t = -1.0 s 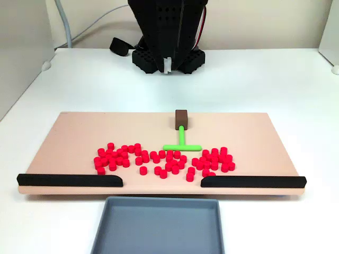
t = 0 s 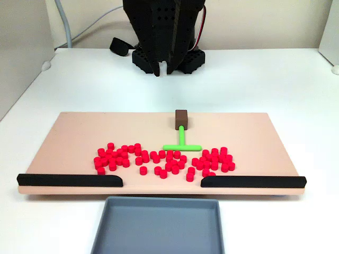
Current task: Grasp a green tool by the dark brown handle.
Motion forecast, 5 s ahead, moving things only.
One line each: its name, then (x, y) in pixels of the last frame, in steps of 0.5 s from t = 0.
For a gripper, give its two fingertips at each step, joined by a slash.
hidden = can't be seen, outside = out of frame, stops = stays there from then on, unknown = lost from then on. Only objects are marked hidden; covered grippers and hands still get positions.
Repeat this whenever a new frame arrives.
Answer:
gripper: (161, 75)/(161, 75) (161, 76)/(163, 76) (162, 77)/(163, 77) (174, 90)/(174, 90) (174, 90)/(174, 90) (173, 85)/(173, 85) (174, 94)/(174, 94) (174, 101)/(175, 101) (174, 103)/(181, 103) (172, 105)/(185, 105) (172, 114)/(188, 114)

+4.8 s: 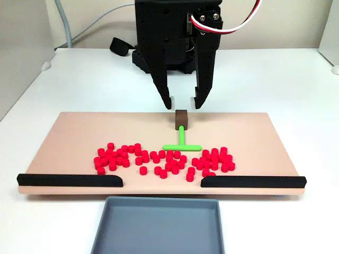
green T-shaped tool with brown handle: (182, 132) (182, 132) (182, 132) (182, 132) (182, 132) (181, 132) (182, 131) (178, 124) (167, 109) (161, 100) (162, 98)
gripper: (173, 111)/(189, 111) (169, 119)/(187, 119) (169, 119)/(185, 119) (172, 119)/(188, 119) (173, 119)/(186, 119) (173, 121)/(185, 121) (173, 121)/(181, 121) (174, 110)/(182, 110) (159, 89)/(167, 89) (150, 86)/(158, 86) (156, 86)/(165, 86)

